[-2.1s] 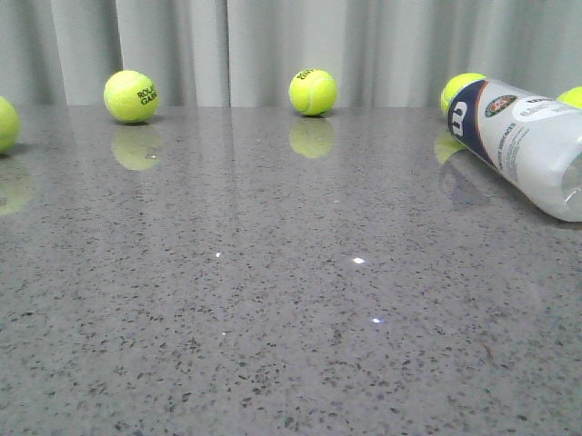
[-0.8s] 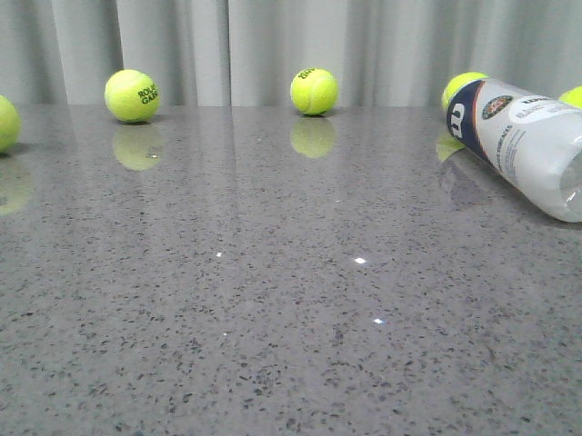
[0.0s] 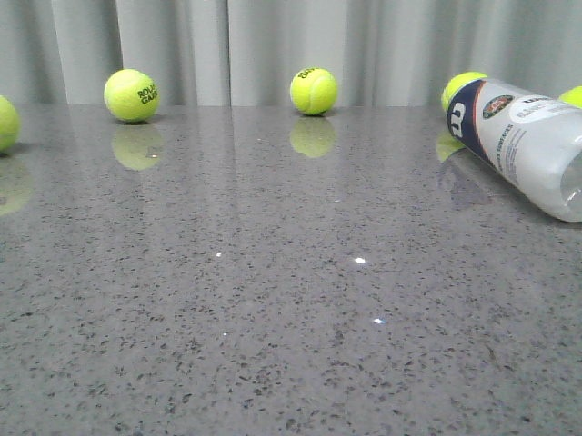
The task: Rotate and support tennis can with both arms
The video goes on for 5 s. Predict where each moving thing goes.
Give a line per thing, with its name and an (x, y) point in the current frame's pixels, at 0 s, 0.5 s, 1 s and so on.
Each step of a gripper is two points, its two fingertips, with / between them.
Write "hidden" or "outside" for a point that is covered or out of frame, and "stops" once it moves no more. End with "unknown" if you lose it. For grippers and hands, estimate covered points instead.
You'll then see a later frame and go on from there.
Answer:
white and blue Wilson tennis can: (523, 142) (523, 139) (478, 133) (403, 124) (354, 130) (348, 147) stops
robot's right gripper: outside (488, 116)/(556, 144) (471, 106)/(522, 122) (355, 95)/(366, 77) (353, 158)/(348, 131) (352, 135)/(348, 103) outside outside outside outside outside

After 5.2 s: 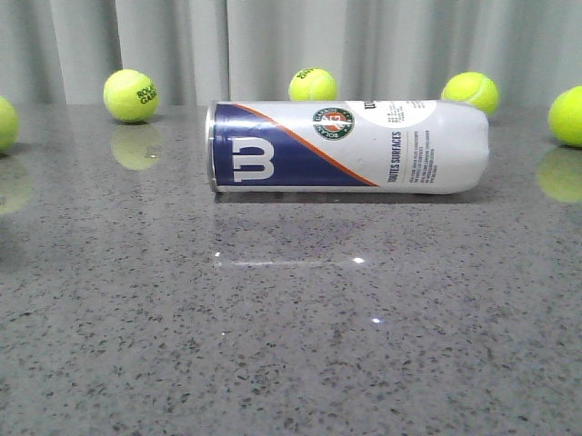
white and blue Wilson tennis can: (348, 147) (348, 147) (353, 145) (343, 98) (269, 48) (128, 18) (153, 54) (178, 62) (192, 59) (204, 55) (214, 53)
robot's left gripper: outside (71, 90)/(105, 36) (231, 136)/(253, 93) (269, 84)/(270, 80) outside outside outside outside outside outside outside

